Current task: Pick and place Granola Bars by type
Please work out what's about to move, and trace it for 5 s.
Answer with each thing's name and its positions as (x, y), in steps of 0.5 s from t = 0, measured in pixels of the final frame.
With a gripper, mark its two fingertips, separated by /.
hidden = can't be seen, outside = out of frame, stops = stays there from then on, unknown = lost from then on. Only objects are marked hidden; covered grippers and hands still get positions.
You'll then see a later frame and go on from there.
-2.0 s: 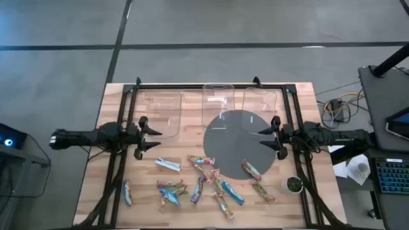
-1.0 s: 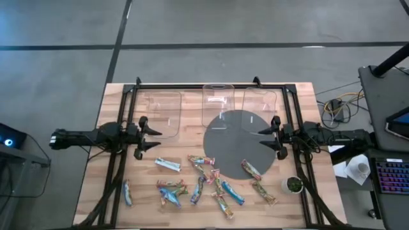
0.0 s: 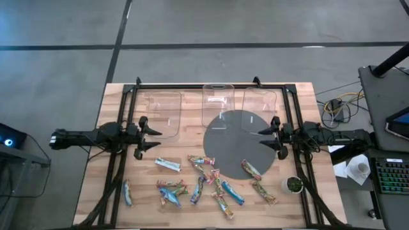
robot's right gripper: (260, 141)/(258, 134) (259, 136)/(257, 135) (273, 115)/(269, 114) (249, 169)/(251, 165) (260, 149)/(267, 149) (267, 130)/(274, 131) (253, 143)/(259, 141) (252, 175)/(256, 169) (249, 177)/(252, 171) (249, 170)/(253, 164) (248, 172)/(255, 161)

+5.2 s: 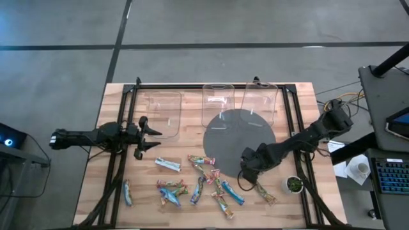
red-ended granola bar: hidden hidden hidden (256, 107) (254, 98) stops
robot's left gripper: (163, 136)/(162, 143) (163, 136)/(162, 143) (163, 136)/(162, 143) (163, 136)/(162, 143) (163, 136)/(162, 143) (163, 136)/(162, 143) (162, 133)/(160, 136) (160, 122)/(159, 124) stops
robot's right gripper: (248, 171)/(255, 160) (250, 162)/(253, 158) (246, 134)/(246, 134) (262, 100)/(262, 100) (245, 102)/(251, 99) (242, 126)/(246, 121) (240, 137)/(246, 133) (238, 136)/(243, 133) (253, 165)/(258, 160) (259, 187)/(264, 181) (264, 199)/(269, 192)

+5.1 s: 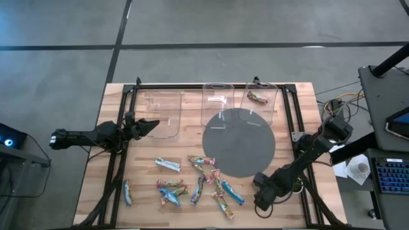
orange-ended granola bar: hidden hidden (245, 151) (231, 139) (217, 128) (206, 119) stops
robot's left gripper: (160, 123)/(160, 124) (160, 122)/(160, 124) (160, 122)/(160, 124) (160, 122)/(160, 123) (160, 122)/(160, 123) (160, 121)/(159, 122) (160, 121)/(161, 122) (166, 129)/(167, 131) stops
robot's right gripper: (265, 199)/(270, 192) (265, 195)/(267, 193) (244, 157)/(245, 157) (224, 113)/(225, 112) (213, 108)/(216, 107) (208, 111)/(213, 104) (218, 127)/(222, 119) (237, 163)/(238, 153) (236, 193)/(239, 184) (236, 195)/(238, 186) (232, 197)/(236, 188)

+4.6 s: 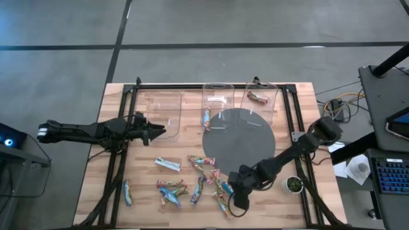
blue granola bar: (233, 192) (232, 193) (223, 177) (215, 161) (205, 146) (197, 137) (198, 137) (198, 136) (197, 133) (190, 126) (177, 118)
robot's left gripper: (166, 128)/(167, 132) (166, 129)/(167, 132) (165, 130)/(167, 133) (166, 130)/(168, 133) (171, 133)/(171, 134) (182, 128)/(182, 130) (191, 127)/(191, 129) (194, 129)/(194, 132) (195, 131)/(195, 132) (193, 124)/(193, 125) (161, 94)/(162, 96)
robot's right gripper: (234, 198)/(236, 189) (232, 198)/(235, 189) (231, 195)/(235, 189) (225, 182)/(225, 182) (202, 144)/(203, 142) (195, 139)/(195, 138) (196, 139)/(197, 138) (196, 138)/(197, 137) (196, 134)/(197, 132) (193, 136)/(198, 128) (197, 130)/(203, 121)

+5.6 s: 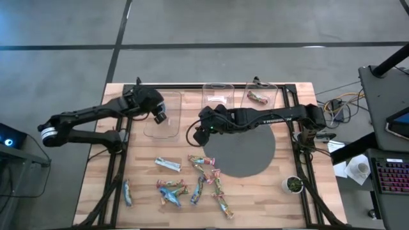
red-ended granola bar: (201, 160) (201, 160) (201, 160) (201, 160) (201, 160) hidden hidden hidden (261, 118) (263, 121) (264, 122)
robot's left gripper: (159, 100)/(162, 104) (152, 108)/(156, 114) (154, 115)/(157, 121) (155, 114)/(158, 119) (155, 114)/(158, 119) (155, 114)/(159, 119) (156, 114)/(159, 119) stops
robot's right gripper: (197, 128)/(204, 120) (197, 128)/(204, 121) (210, 149)/(216, 142) (211, 164)/(214, 155) (208, 166)/(210, 158) (209, 160)/(210, 158) (247, 120)/(249, 120) (261, 108)/(263, 108) (259, 117)/(262, 118) (266, 123)/(273, 123) (238, 113)/(243, 110)

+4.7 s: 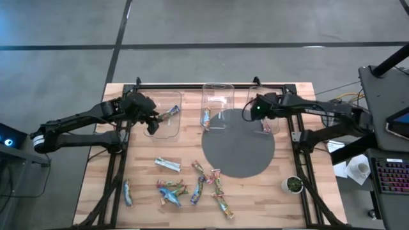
red-ended granola bar: (217, 182) (217, 182) (217, 182) (217, 182) (217, 182) hidden (216, 181) hidden hidden (257, 114) (258, 120)
robot's left gripper: (159, 114)/(162, 119) (160, 117)/(163, 122) (159, 135)/(162, 140) (159, 145)/(163, 150) (160, 146)/(164, 151) (158, 147)/(161, 152) (158, 147)/(161, 153) (160, 138)/(164, 143) (161, 138)/(165, 142) (161, 137)/(165, 140) (162, 134)/(167, 137)
robot's right gripper: (262, 114)/(269, 113) (230, 125)/(236, 122) (228, 156)/(232, 151) (222, 163)/(227, 160) (214, 179)/(220, 175) (219, 190)/(225, 186) (216, 182)/(219, 180) (224, 148)/(225, 148) (256, 109)/(258, 108) (261, 116)/(264, 116) (236, 112)/(243, 109)

